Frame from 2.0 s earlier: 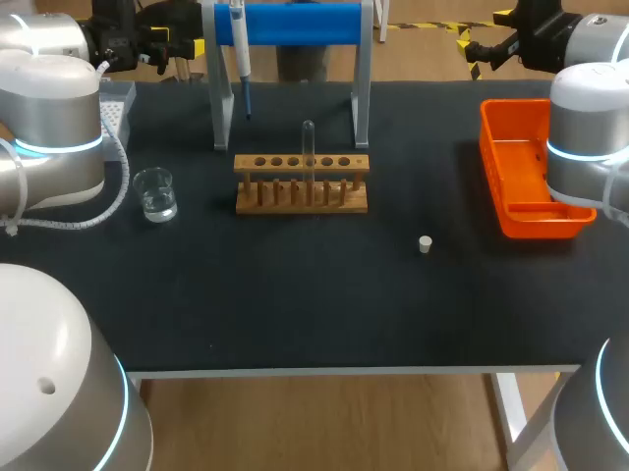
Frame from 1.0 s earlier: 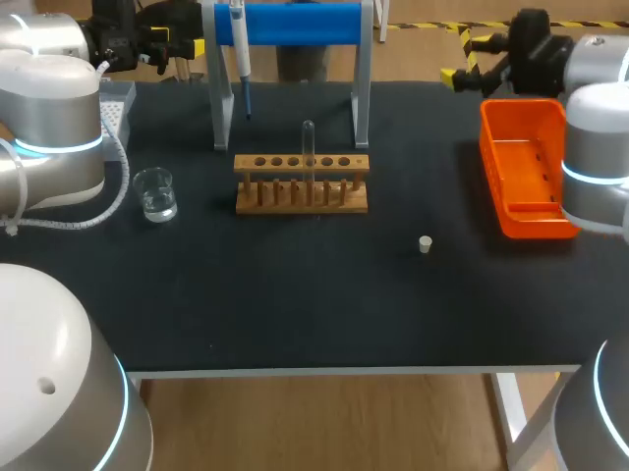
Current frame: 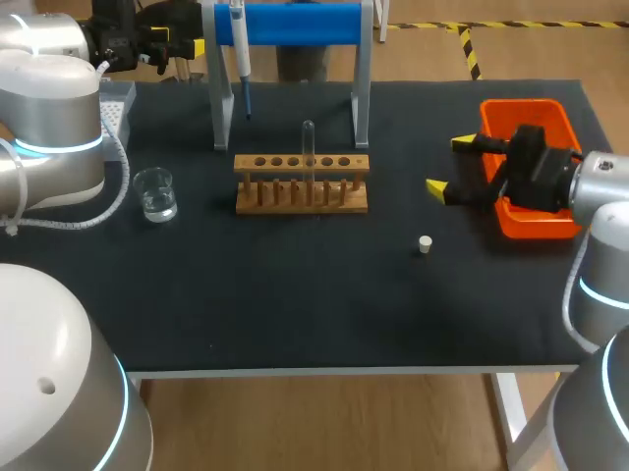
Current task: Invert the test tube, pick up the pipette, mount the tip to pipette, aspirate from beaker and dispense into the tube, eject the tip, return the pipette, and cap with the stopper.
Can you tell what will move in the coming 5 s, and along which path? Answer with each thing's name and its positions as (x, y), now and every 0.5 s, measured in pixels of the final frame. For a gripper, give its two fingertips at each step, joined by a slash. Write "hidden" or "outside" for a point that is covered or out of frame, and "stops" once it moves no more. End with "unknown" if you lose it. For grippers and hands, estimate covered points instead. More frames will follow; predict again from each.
robot's left gripper: (170, 33)/(201, 43) (171, 33)/(203, 43) (203, 62)/(238, 76) (223, 100)/(260, 119) (229, 126)/(262, 147) (228, 146)/(259, 170) stops
robot's right gripper: (425, 182)/(447, 146) (425, 187)/(446, 150) (426, 188)/(447, 150) (426, 188)/(447, 150) (426, 188)/(447, 150) (426, 188)/(447, 150) (426, 188)/(447, 150) (415, 175)/(434, 135) (398, 150)/(408, 109) (363, 139)/(365, 102) (341, 151)/(337, 115)

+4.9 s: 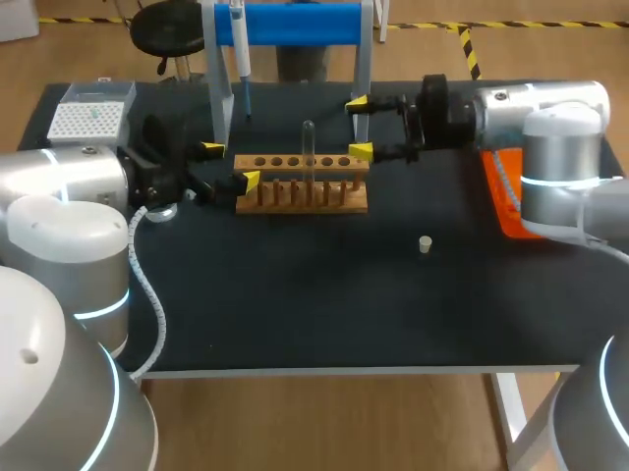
clear glass test tube: (309, 161) (309, 161) (309, 161) (309, 161) (308, 159) (308, 152) (309, 144) (314, 136) (326, 130) (337, 124) (345, 127)
robot's right gripper: (345, 148)/(342, 112) (324, 159)/(319, 124) (305, 157)/(301, 124) (293, 155)/(290, 125) (292, 145)/(291, 137) (291, 138)/(290, 131) (292, 128)/(292, 121) (295, 119)/(294, 111) (303, 106)/(302, 99) (322, 101)/(322, 93) (336, 108)/(336, 100)

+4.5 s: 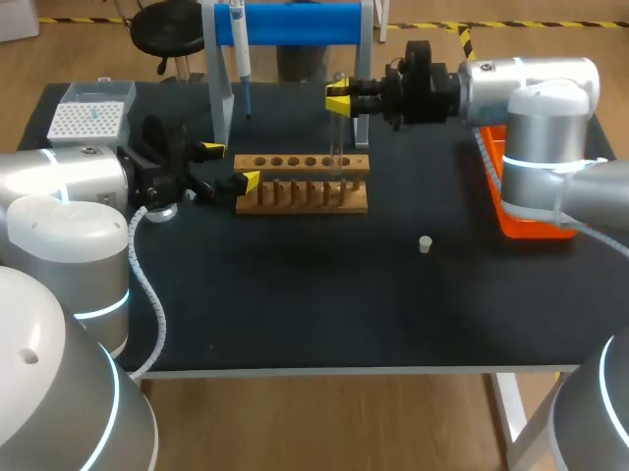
clear glass test tube: (337, 124) (345, 127) (353, 131) (359, 134) (361, 139) (362, 143) stops
robot's left gripper: (225, 150)/(257, 173) (225, 150)/(257, 173) (225, 150)/(257, 173) (225, 150)/(257, 173) (225, 150)/(257, 173) (225, 150)/(257, 173) (225, 150)/(257, 173) (225, 150)/(257, 173) (225, 150)/(257, 173) (225, 150)/(257, 173) (237, 128)/(263, 167)
robot's right gripper: (322, 101)/(322, 93) (336, 108)/(336, 100) (336, 108)/(336, 100) (341, 103)/(342, 101) (341, 100)/(341, 104) (339, 106)/(339, 113) (338, 110)/(337, 119) stops

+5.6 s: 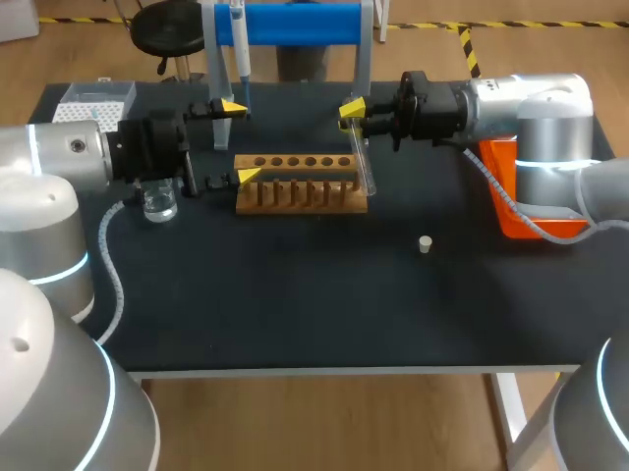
robot's left gripper: (247, 114)/(260, 167) (259, 109)/(270, 166) (271, 109)/(271, 160) (298, 119)/(297, 163) (326, 130)/(321, 171) (340, 139)/(335, 180) (358, 138)/(353, 179) (371, 143)/(365, 184) (376, 143)/(370, 181) (377, 149)/(372, 177) (382, 152)/(377, 176)

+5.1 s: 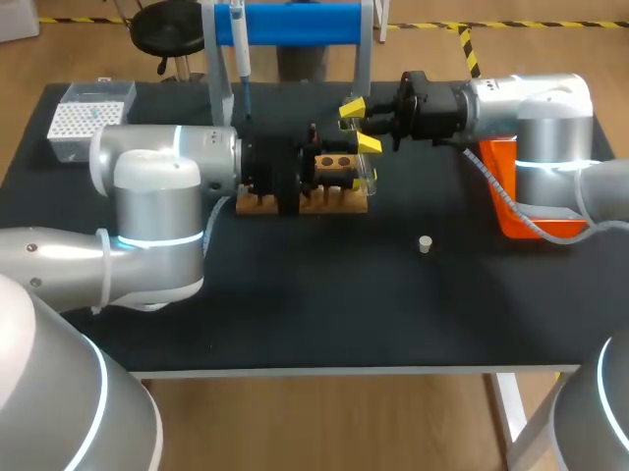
robot's right gripper: (337, 114)/(336, 123) (337, 113)/(336, 122) (337, 108)/(335, 128) (338, 97)/(334, 138) (360, 95)/(355, 127) (392, 109)/(386, 126) (393, 148)/(395, 144) (388, 176)/(395, 155) (376, 194)/(389, 164) (359, 197)/(373, 166) (346, 196)/(361, 164)

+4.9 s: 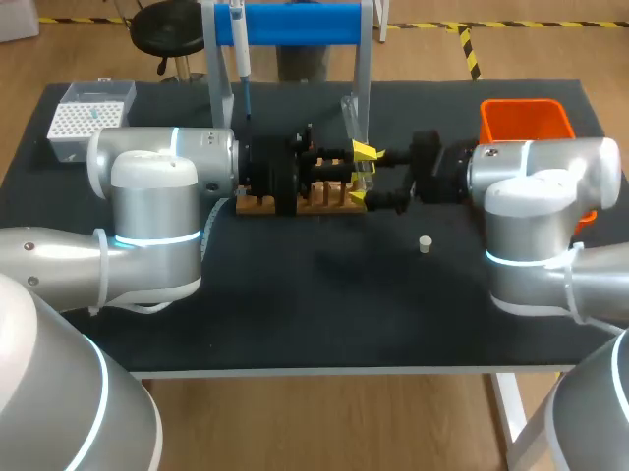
clear glass test tube: (358, 143) (358, 143) (358, 143) (354, 144) (350, 142) (341, 129) (335, 121) (317, 114) (316, 108) stops
robot's left gripper: (377, 159)/(376, 168) (377, 159)/(376, 168) (377, 159)/(376, 168) (377, 159)/(376, 168) (366, 147)/(366, 158) (354, 110)/(355, 123) (355, 105)/(357, 116) (330, 87)/(332, 96) (329, 78)/(332, 86) (327, 77)/(330, 85) (324, 76)/(327, 83)

